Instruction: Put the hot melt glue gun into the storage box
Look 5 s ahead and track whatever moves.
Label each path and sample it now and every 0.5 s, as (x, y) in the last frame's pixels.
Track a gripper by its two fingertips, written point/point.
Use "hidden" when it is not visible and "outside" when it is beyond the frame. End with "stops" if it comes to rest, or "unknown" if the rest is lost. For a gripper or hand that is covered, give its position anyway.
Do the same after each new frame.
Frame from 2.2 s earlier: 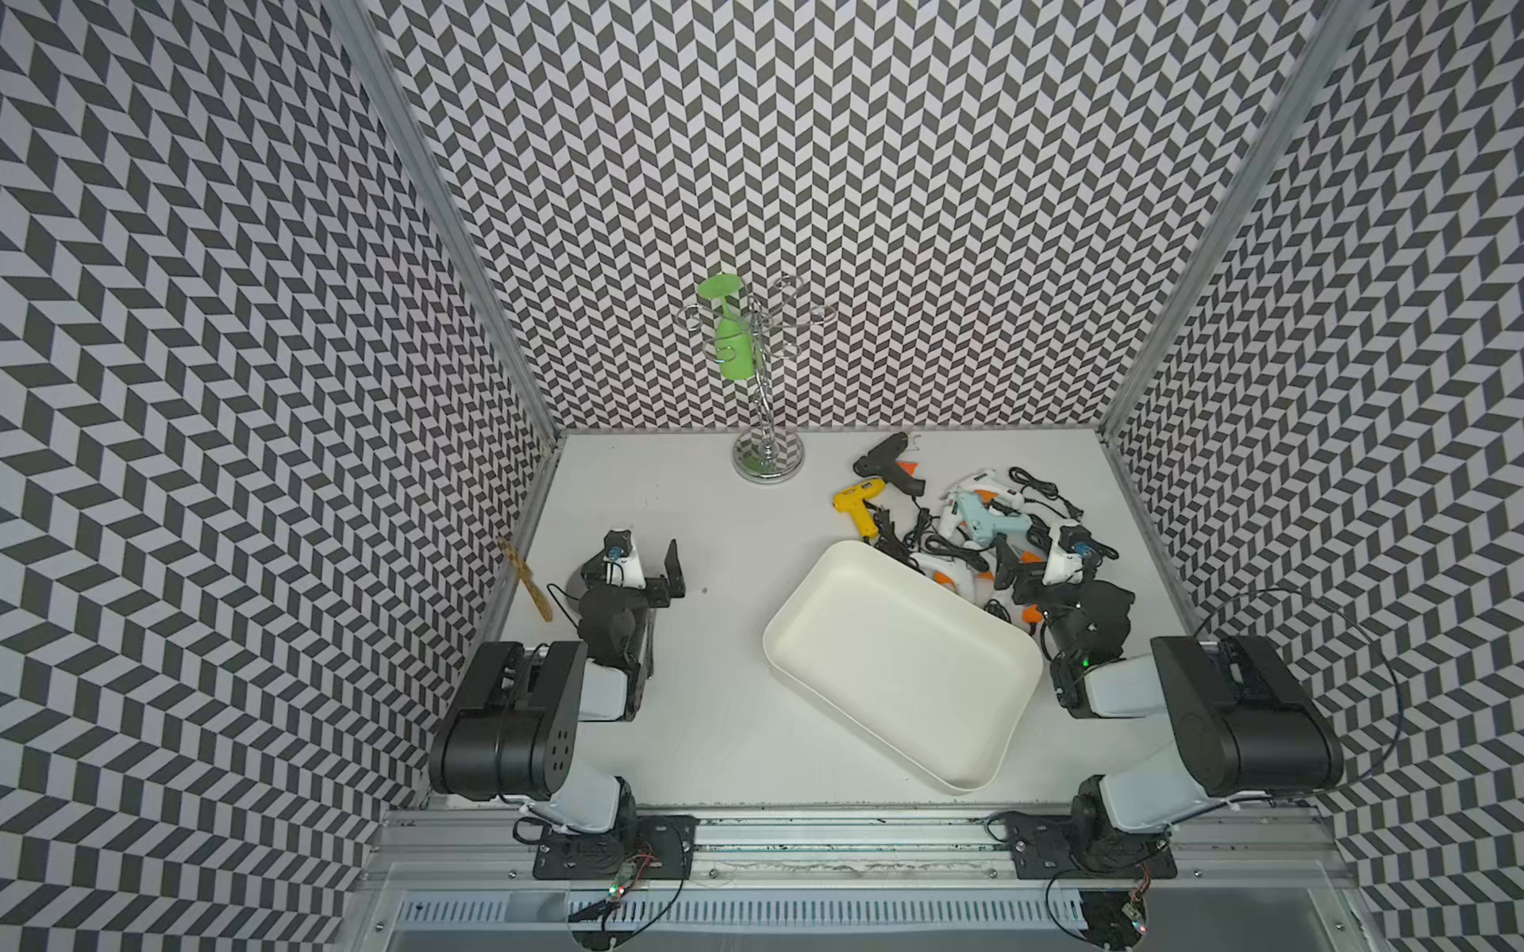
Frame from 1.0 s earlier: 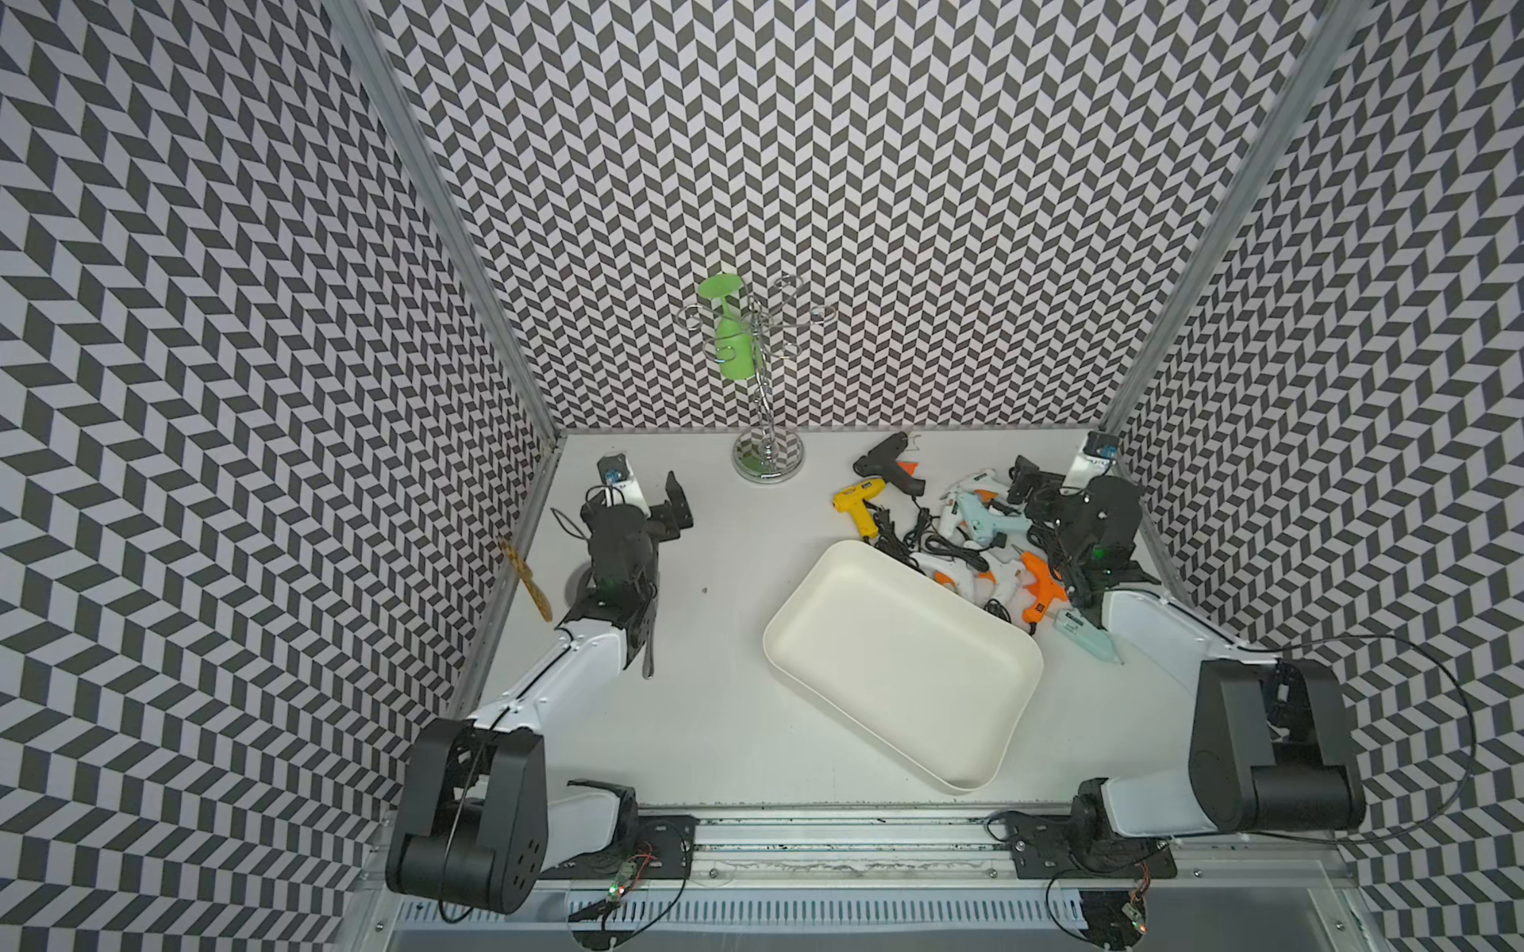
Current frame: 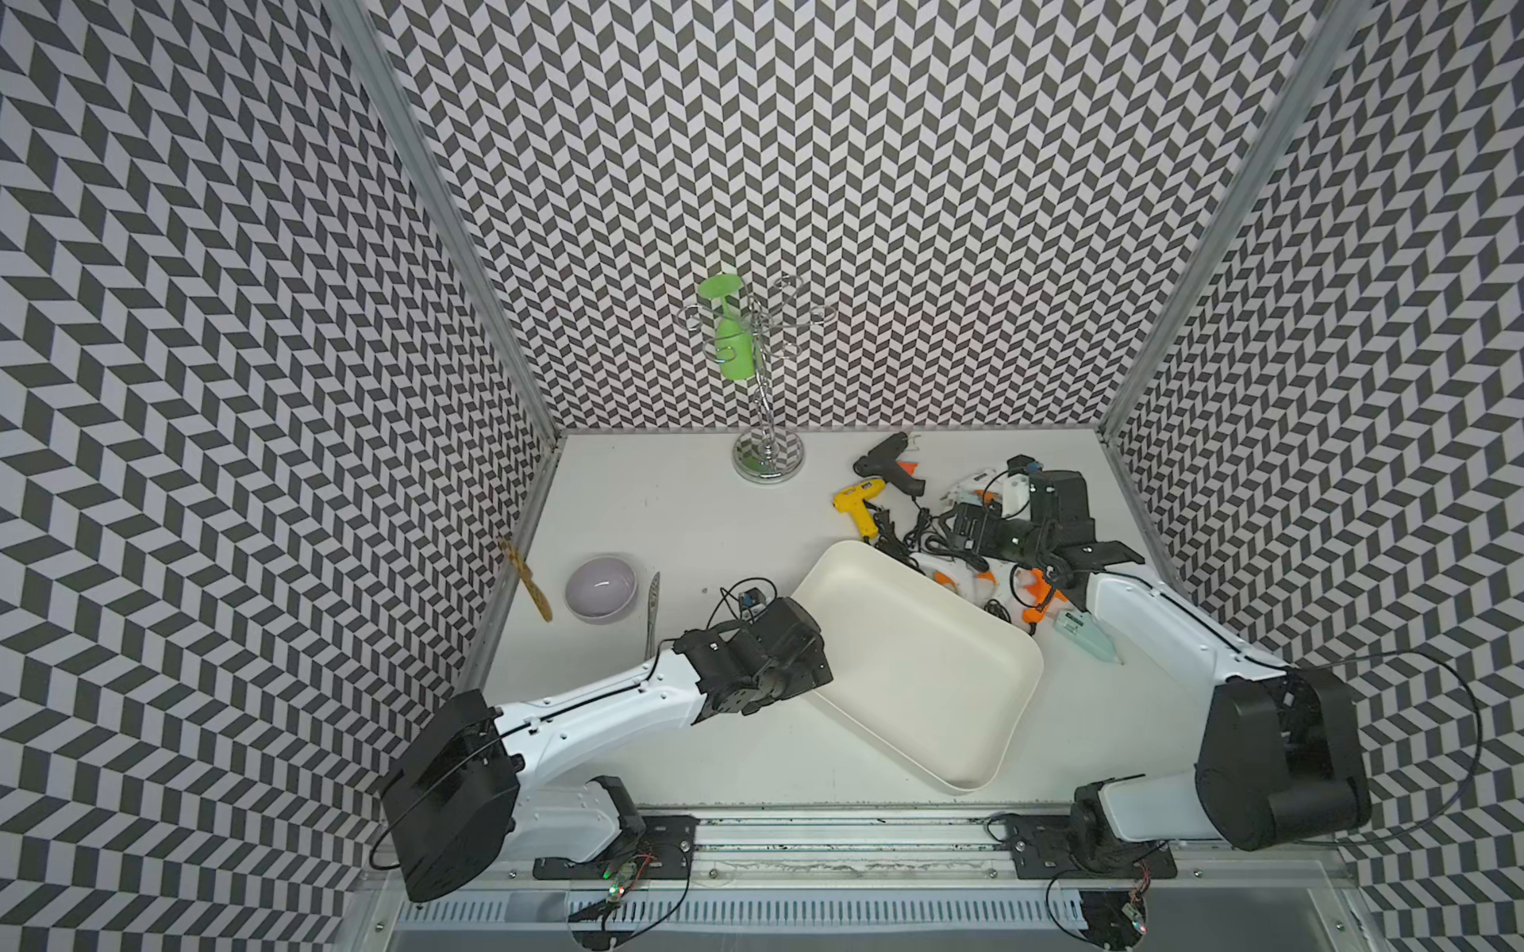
white storage box: (903, 664) (892, 639) (872, 614) (833, 600) (790, 606) (762, 608) stops
robot's left gripper: (770, 683)/(823, 662) (758, 630)/(771, 625) (737, 569)/(740, 570) (700, 527)/(731, 541) (647, 485)/(709, 486) (651, 596)/(711, 586) (674, 583)/(720, 577) (674, 546)/(726, 543) (674, 519)/(729, 519) (688, 523)/(742, 524) (693, 522)/(746, 522)
robot's right gripper: (940, 520)/(989, 531) (926, 530)/(971, 538) (905, 549)/(949, 553) (884, 587)/(928, 584) (827, 639)/(867, 629) (807, 656)/(836, 647) (859, 546)/(902, 538) (888, 474)/(934, 464) (884, 470)/(921, 448) (883, 471)/(907, 455) (886, 483)/(907, 469)

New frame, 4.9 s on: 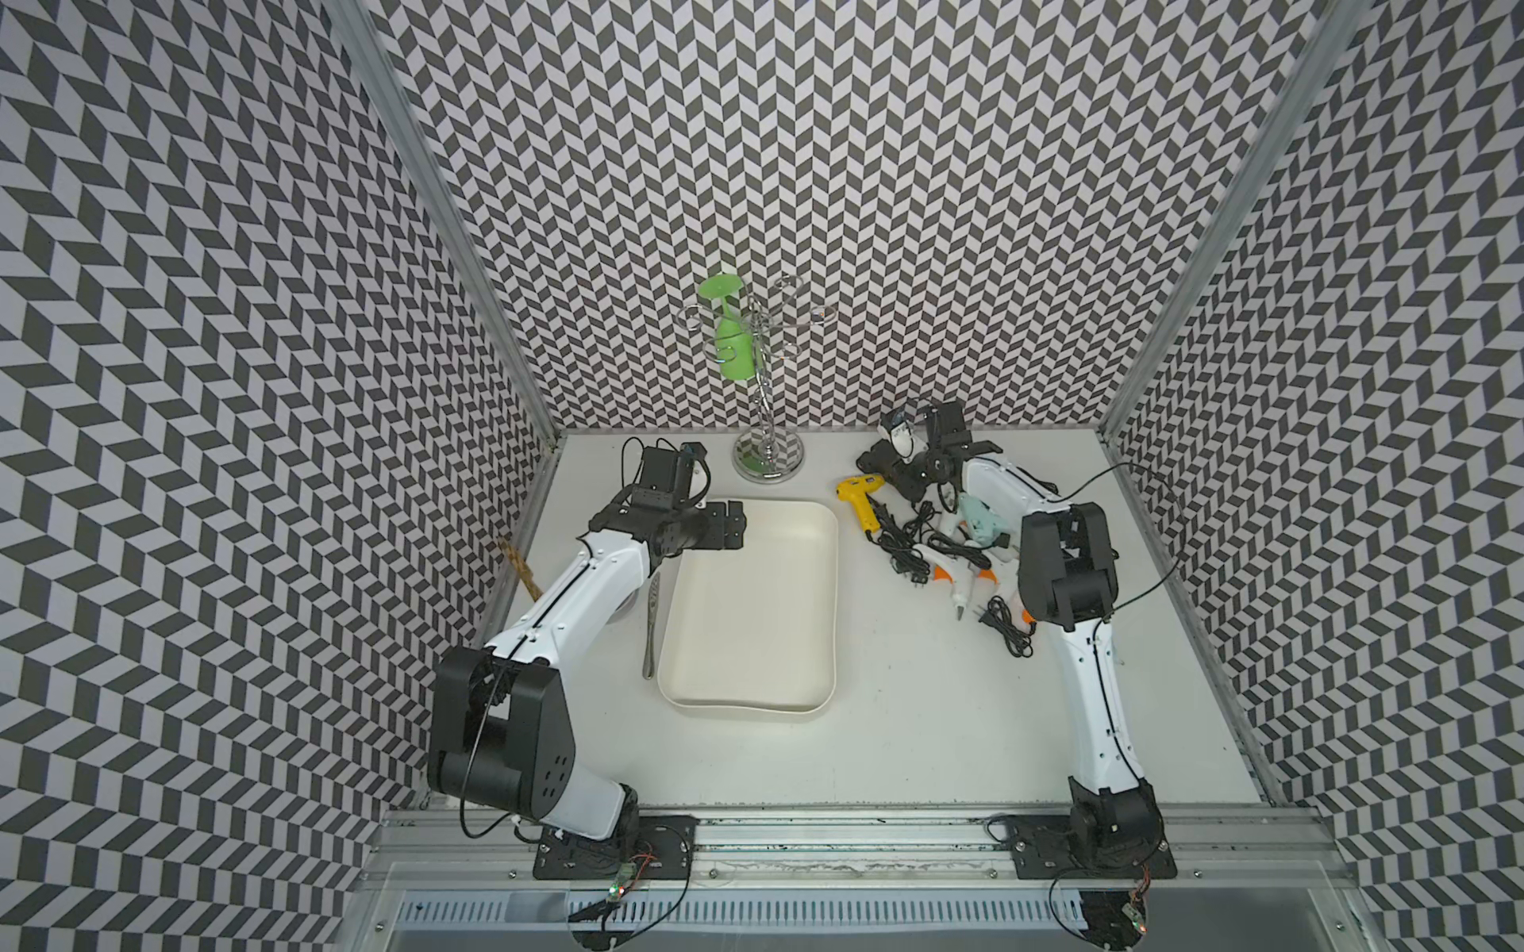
black glue gun: (891, 464) (891, 469) (889, 469) (884, 471) (887, 459) (894, 455) (872, 481) (855, 509) (855, 512) (845, 490) (761, 505)
robot's left gripper: (693, 522)/(745, 523) (693, 523)/(746, 523) (692, 522)/(745, 523) (698, 509)/(751, 509) (725, 492)/(778, 502) (767, 493)/(818, 524) (810, 485)/(858, 532) (823, 482)/(863, 523) (829, 485)/(854, 508) (794, 484)/(822, 505) (678, 514)/(711, 521)
robot's right gripper: (886, 478)/(902, 467) (894, 495)/(927, 476) (896, 492)/(917, 480) (891, 507)/(906, 498) (895, 452)/(912, 444) (889, 487)/(901, 483) (877, 538)/(881, 536) (865, 559)/(866, 556) (865, 565)/(866, 562) (937, 465)/(963, 454) (928, 492)/(953, 491)

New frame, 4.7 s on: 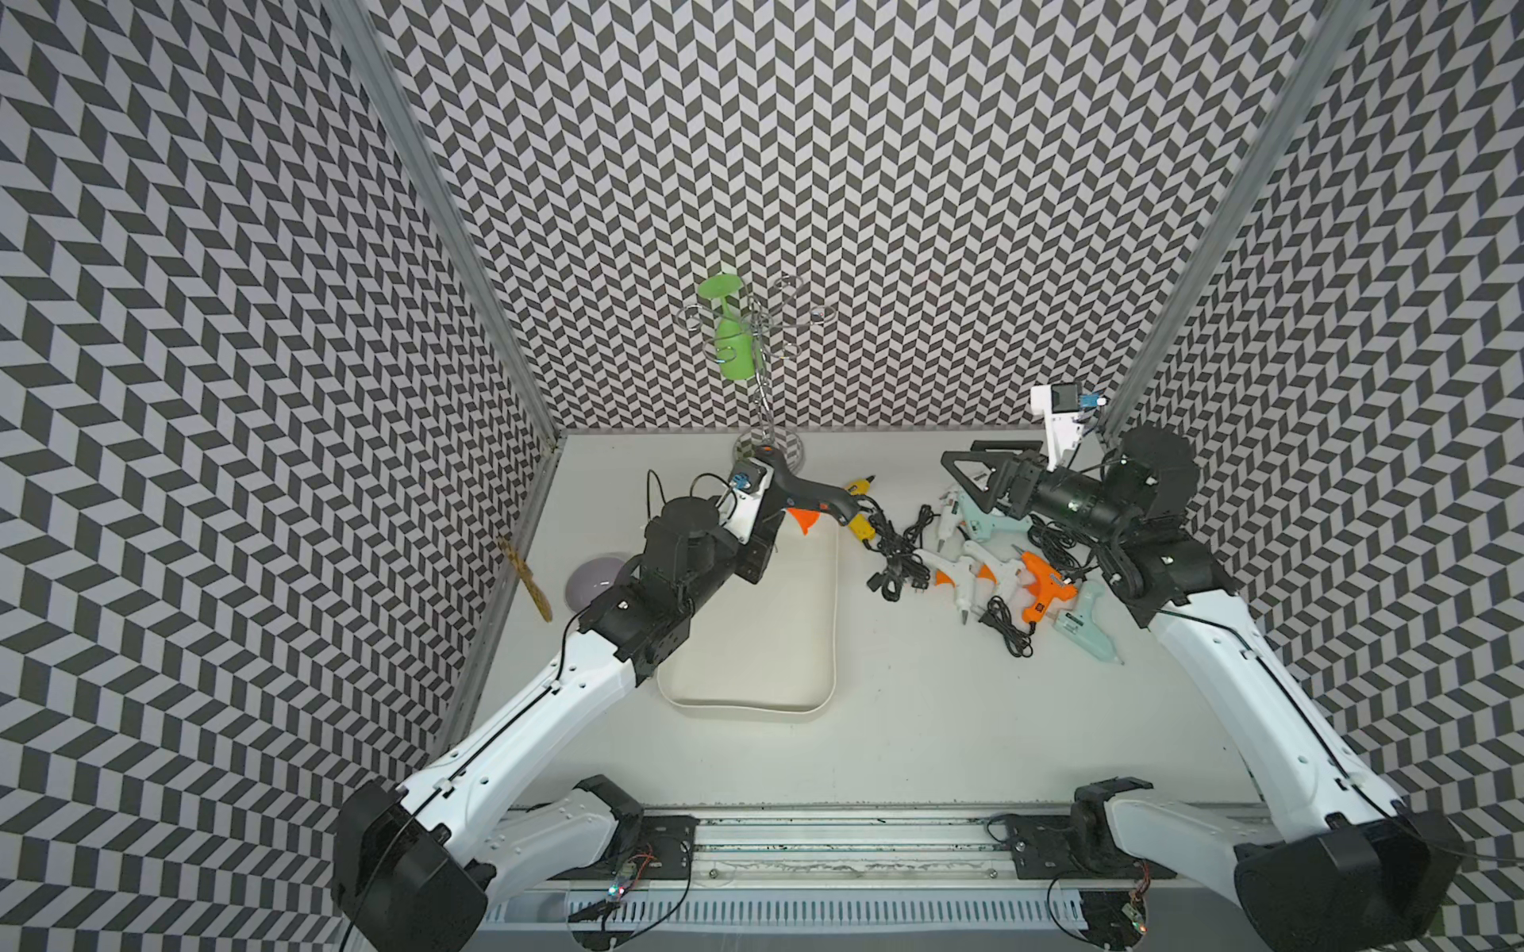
black glue gun: (798, 495) (736, 512) (745, 531) stops
light blue glue gun: (986, 514) (986, 514) (986, 514) (986, 514) (986, 514) (979, 513) (972, 512) (962, 512) (950, 521) (940, 528) (927, 518)
white glue gun with orange trigger: (1005, 578) (1005, 578) (1005, 578) (1005, 578) (1005, 578) (1003, 577) (1001, 575) (998, 574) (991, 581) (985, 584) (973, 591)
robot's left gripper: (748, 497)/(778, 513) (687, 530)/(718, 536) (705, 570)/(732, 577) (719, 545)/(744, 553) (708, 518)/(754, 527) (707, 490)/(757, 496) (709, 495)/(758, 502) stops
robot's right gripper: (943, 457)/(971, 448) (928, 497)/(953, 496) (929, 508)/(958, 507) (946, 508)/(997, 515) (994, 496)/(1052, 500) (1005, 523)/(1059, 503) (983, 533)/(1030, 506) (976, 537)/(1002, 524) (961, 537)/(999, 520) (957, 544)/(989, 522) (948, 549)/(965, 537)

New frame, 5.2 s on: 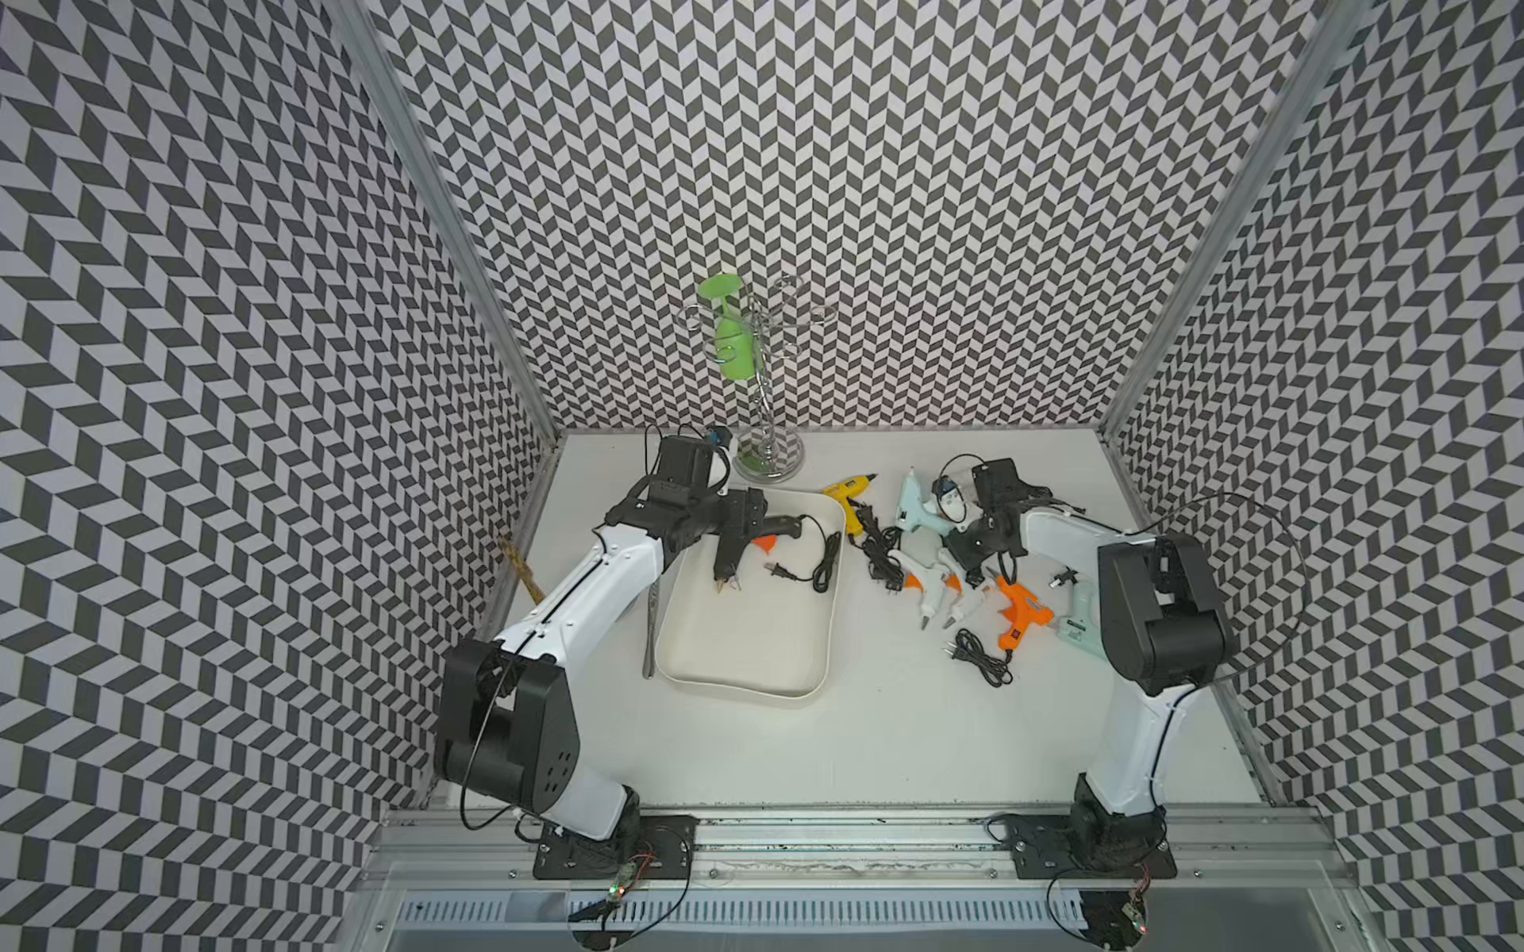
light blue glue gun: (922, 509) (903, 488) (867, 481) (829, 483) (798, 502) (750, 531) (739, 602) (726, 623) (710, 634) stops
robot's left gripper: (717, 500)/(765, 506) (737, 491)/(783, 497) (790, 504)/(815, 497) (817, 501)/(833, 495) (800, 507)/(804, 506) (736, 533)/(743, 531) (738, 609)/(746, 604) (725, 625)/(734, 616) (690, 610)/(724, 585) (685, 602)/(724, 581) (726, 558)/(771, 557)
robot's right gripper: (953, 548)/(958, 545) (939, 518)/(944, 515) (904, 518)/(907, 516) (865, 529)/(869, 526) (824, 556)/(840, 540) (834, 519)/(868, 494) (853, 544)/(890, 523) (853, 554)/(891, 534) (856, 557)/(895, 538) (882, 535)/(923, 521) (925, 548)/(969, 543)

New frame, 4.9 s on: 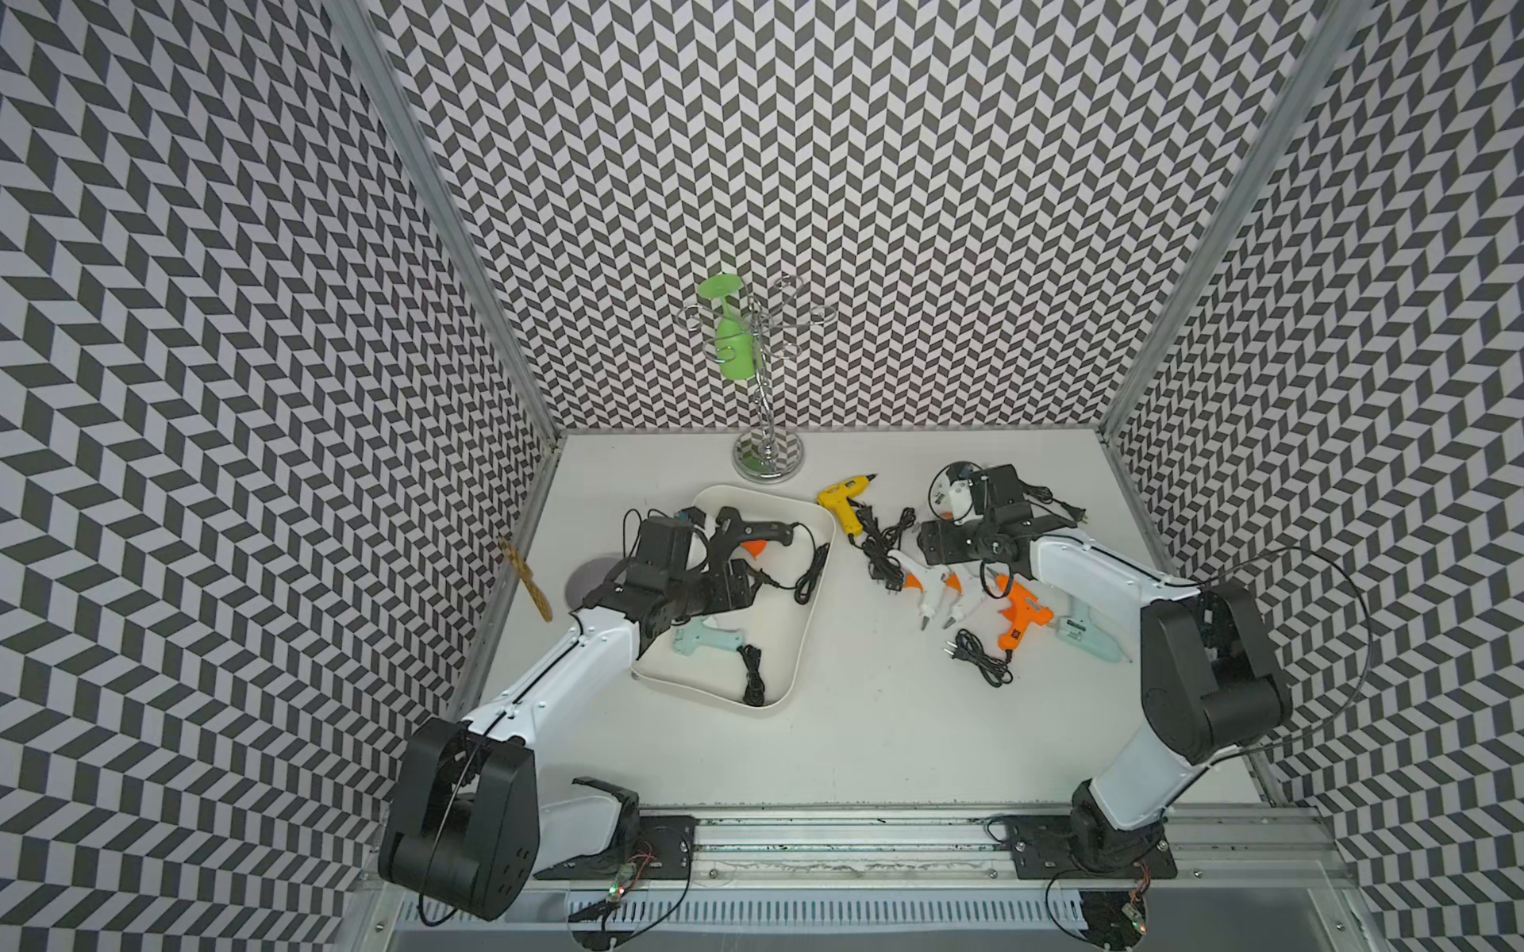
white glue gun with orange trigger: (967, 593) (967, 593) (967, 590) (967, 587) (974, 578) (965, 535) (962, 515) (940, 508) (921, 510) (910, 518) (876, 505)
robot's left gripper: (718, 588)/(761, 580) (791, 598)/(832, 616) (815, 609)/(855, 624) (844, 579)/(885, 587) (839, 520)/(883, 535) (844, 551)/(888, 580) (845, 548)/(892, 584) (846, 530)/(894, 567) (878, 526)/(934, 566) (896, 514)/(933, 534) (900, 507)/(915, 513)
robot's right gripper: (917, 541)/(961, 536) (953, 555)/(995, 551) (938, 554)/(972, 549) (945, 555)/(970, 551) (955, 542)/(971, 540) (943, 483)/(956, 483) (962, 434)/(976, 435) (947, 438)/(961, 440) (914, 452)/(928, 456) stops

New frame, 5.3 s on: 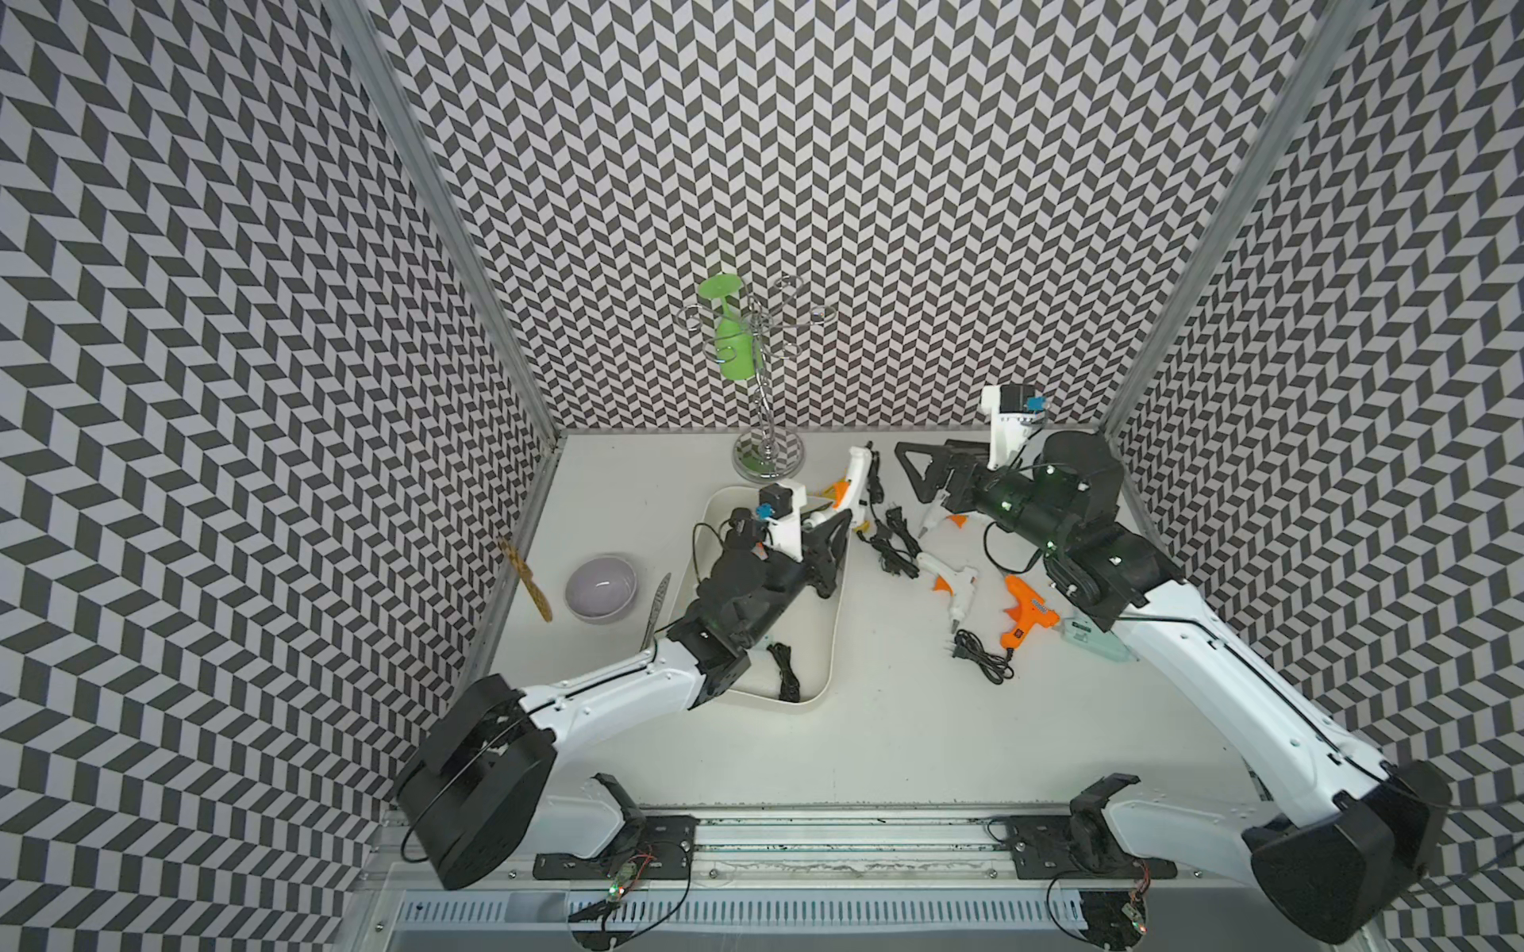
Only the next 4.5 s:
white glue gun with orange trigger: (845, 488) (834, 522) (824, 555) (819, 572) (819, 577) (815, 584) (810, 590) stops
robot's left gripper: (839, 508)/(852, 513) (780, 494)/(794, 500) (790, 574)/(802, 577) (803, 592)/(813, 592) (807, 602)/(828, 593) (787, 588)/(820, 581) (804, 574)/(840, 573) (761, 541)/(802, 540) (782, 543)/(822, 550) (779, 539)/(819, 547)
robot's right gripper: (900, 445)/(947, 444) (908, 452)/(957, 442) (899, 491)/(947, 480) (906, 496)/(955, 486) (928, 519)/(981, 521) (940, 561)/(995, 566) (935, 562)/(989, 561) (931, 561)/(982, 553) (922, 563)/(962, 544) (921, 575)/(957, 552)

